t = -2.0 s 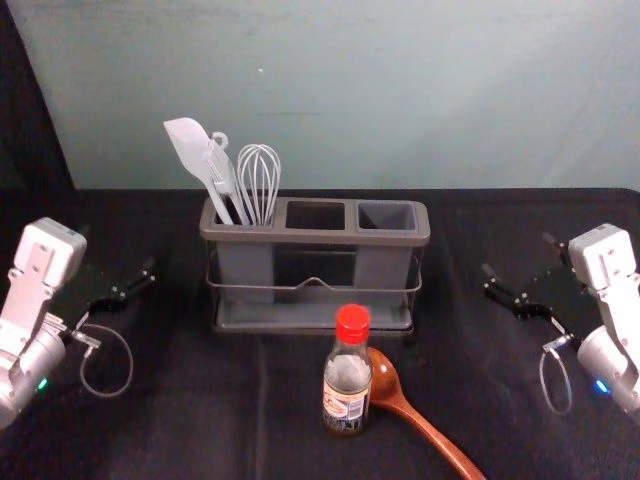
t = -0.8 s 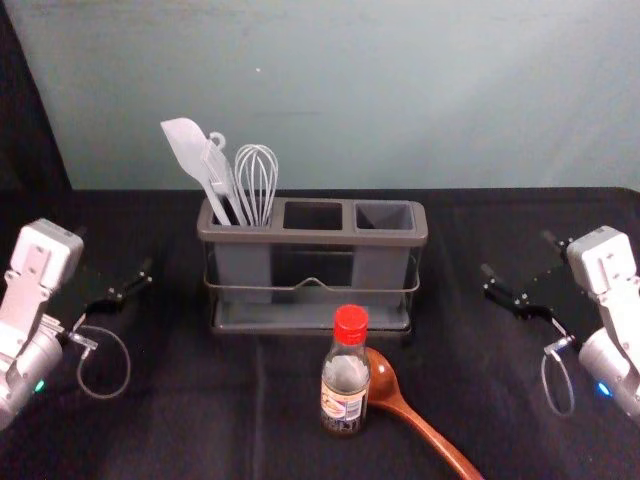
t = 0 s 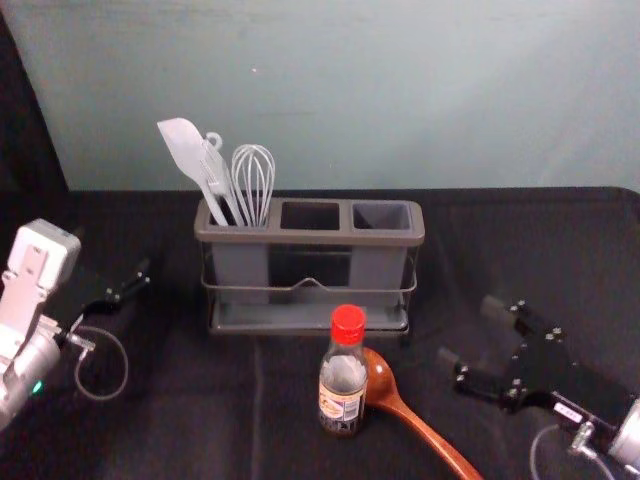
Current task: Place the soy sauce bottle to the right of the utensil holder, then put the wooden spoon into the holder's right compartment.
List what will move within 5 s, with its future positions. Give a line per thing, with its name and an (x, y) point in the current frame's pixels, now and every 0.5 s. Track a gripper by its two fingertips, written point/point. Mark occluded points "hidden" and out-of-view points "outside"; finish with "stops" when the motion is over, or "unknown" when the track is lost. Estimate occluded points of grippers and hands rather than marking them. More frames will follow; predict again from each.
soy sauce bottle with red cap: (347, 374) (347, 374) (347, 374) (347, 374) (349, 371) (353, 366) (462, 346) (500, 316) (485, 288) (467, 266) (463, 267)
robot's right gripper: (445, 354)/(489, 304) (365, 357)/(400, 297) (327, 353)/(361, 294) (326, 347)/(358, 292) (333, 334)/(350, 304) (339, 328)/(352, 303) (448, 317)/(464, 294) (515, 267)/(533, 251) (475, 234)/(493, 219) (464, 220)/(481, 206) (460, 223)/(477, 209)

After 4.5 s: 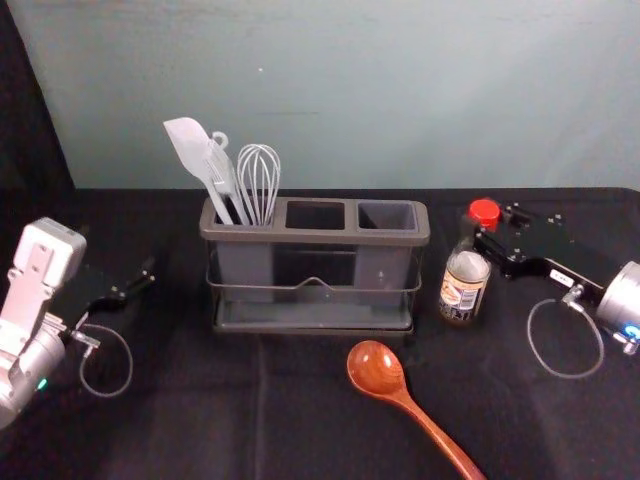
robot's right gripper: (464, 220)/(481, 206) (460, 223)/(477, 209) (453, 223)/(469, 209) (449, 226)/(472, 206) (453, 224)/(496, 186) (451, 246)/(499, 193) (380, 394)/(419, 342) (377, 411)/(417, 366) (365, 400)/(403, 355) (352, 393)/(389, 347) (348, 389)/(385, 343)

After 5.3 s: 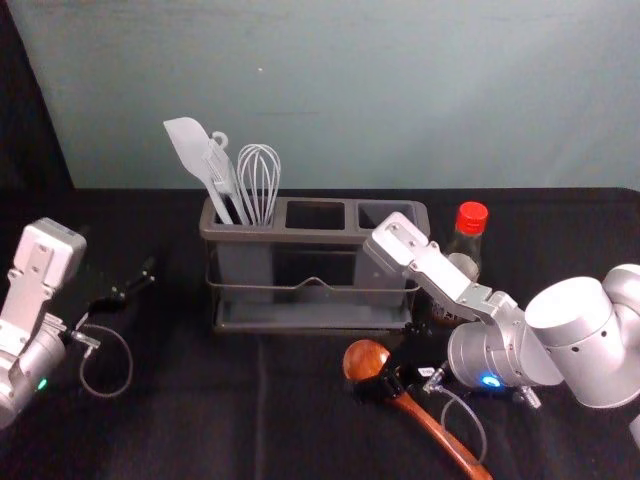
wooden spoon: (404, 401) (404, 401) (404, 401) (403, 402) (393, 330) (384, 247) (376, 157) (367, 104) (361, 110) (360, 126) (367, 152)
robot's right gripper: (349, 388)/(386, 341) (346, 393)/(383, 347) (346, 393)/(382, 347) (348, 389)/(378, 351) (339, 331)/(372, 285) (349, 190)/(395, 136) (331, 88)/(379, 41) (322, 74)/(367, 34) (312, 76)/(355, 36) (307, 93)/(349, 53) (328, 120)/(369, 76)

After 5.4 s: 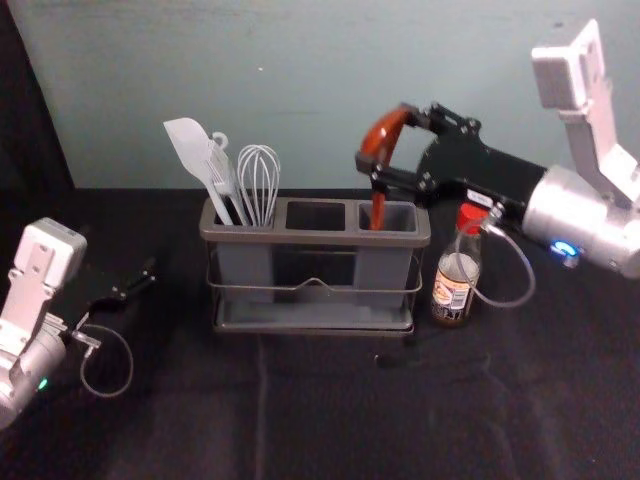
wooden spoon: (380, 183) (389, 216) (389, 225) (388, 228) (392, 231) (398, 234) (405, 228) stops
robot's right gripper: (358, 159)/(398, 114) (378, 197)/(415, 154) (373, 208)/(409, 168) (370, 210)/(405, 171) (368, 218)/(408, 173) (367, 217)/(409, 171) (386, 191)/(435, 142) (411, 187)/(471, 138) (428, 223)/(500, 175) (425, 279)/(499, 242) (451, 298)/(519, 281)

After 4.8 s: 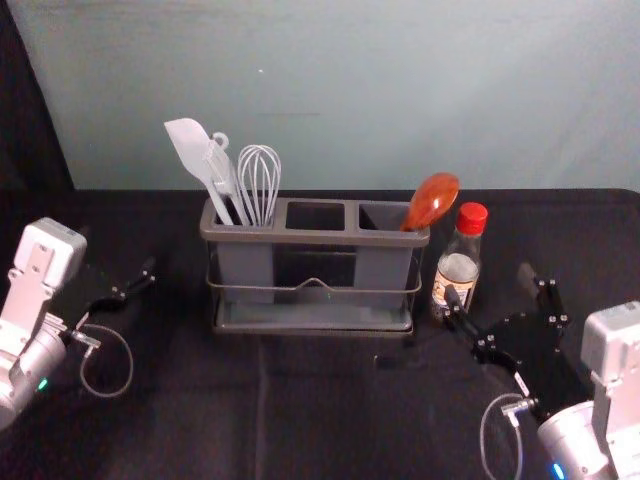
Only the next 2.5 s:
robot's right gripper: (448, 289)/(520, 267) (440, 312)/(503, 295) (430, 322)/(491, 303) stops

